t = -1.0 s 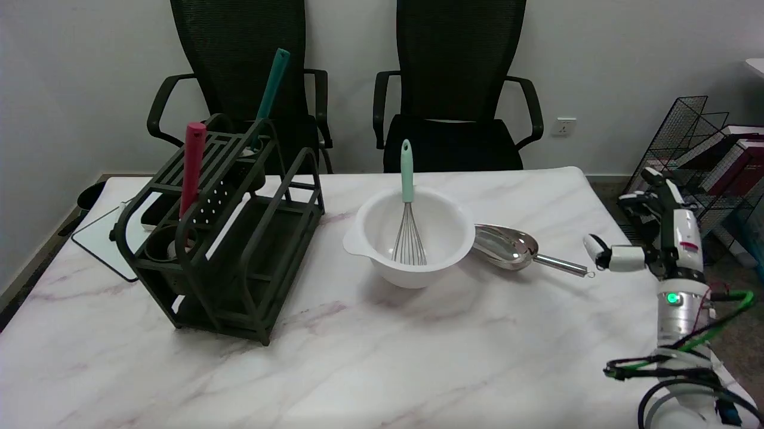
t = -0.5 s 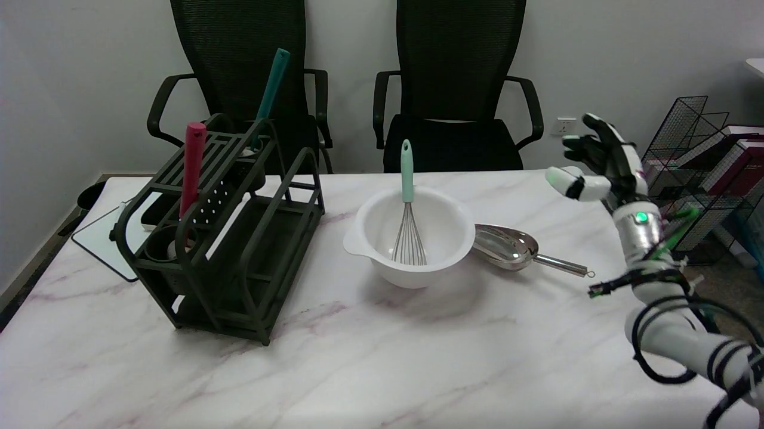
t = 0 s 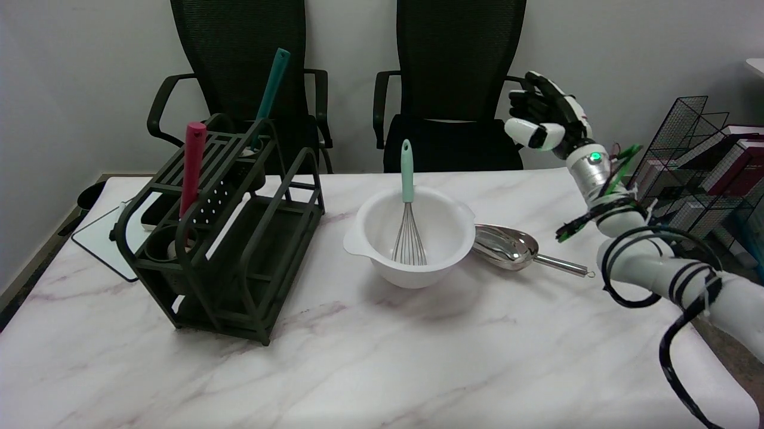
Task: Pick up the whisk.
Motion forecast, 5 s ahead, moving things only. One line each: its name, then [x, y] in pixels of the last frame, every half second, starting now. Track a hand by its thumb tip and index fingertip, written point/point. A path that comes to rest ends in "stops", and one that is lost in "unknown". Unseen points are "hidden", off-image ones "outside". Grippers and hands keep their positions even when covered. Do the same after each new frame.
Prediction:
five-fingered robot hand: [506, 125]/[521, 80] [486, 104]/[488, 79] [457, 104]/[457, 91] [423, 118]/[427, 110] [403, 128]/[406, 120] [389, 136]/[391, 128] [384, 138]/[385, 132] [380, 135]/[382, 130] [382, 137]/[381, 132] [387, 139]/[383, 132] [392, 134]/[391, 133]

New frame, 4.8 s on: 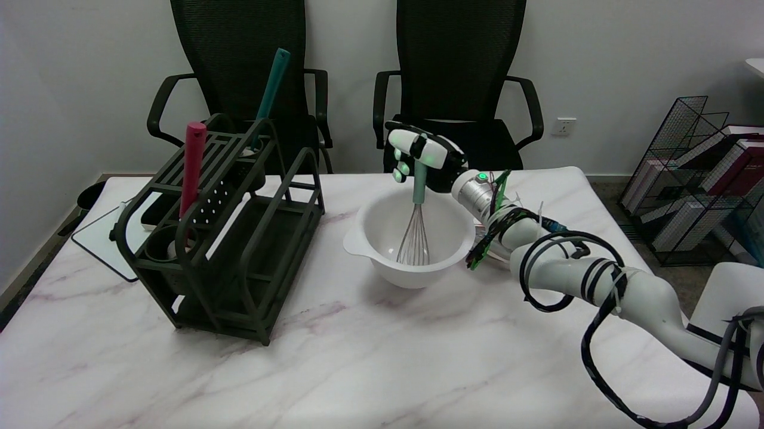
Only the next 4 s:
whisk with mint green handle: [418, 207] [420, 207] [424, 207] [427, 207] [428, 206] [429, 196] [435, 177] [444, 170] [454, 187]
five-fingered robot hand: [390, 136]/[387, 130] [396, 131]/[398, 140] [403, 130]/[408, 144] [411, 127]/[418, 146] [424, 118]/[429, 142] [448, 95]/[449, 125] [482, 64]/[474, 101] [518, 53]/[501, 95] [539, 76]/[517, 118]

